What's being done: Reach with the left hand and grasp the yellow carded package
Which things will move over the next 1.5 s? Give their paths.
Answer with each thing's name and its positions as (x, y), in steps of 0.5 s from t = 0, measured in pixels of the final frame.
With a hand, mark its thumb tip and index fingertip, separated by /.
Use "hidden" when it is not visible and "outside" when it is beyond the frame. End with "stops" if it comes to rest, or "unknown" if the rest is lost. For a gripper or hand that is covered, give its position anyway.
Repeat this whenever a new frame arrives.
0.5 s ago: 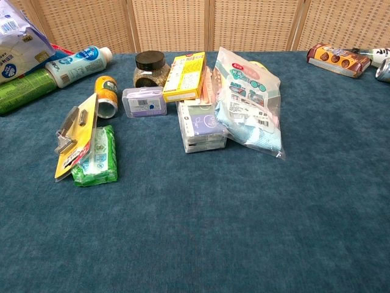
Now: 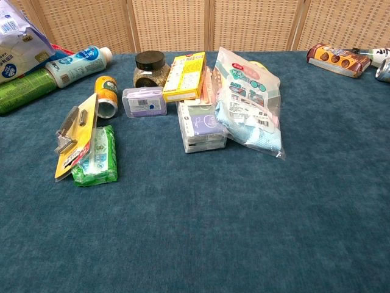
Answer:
left robot hand: outside (0, 113)/(59, 76) (40, 148)/(110, 114) (51, 150)/(101, 128)

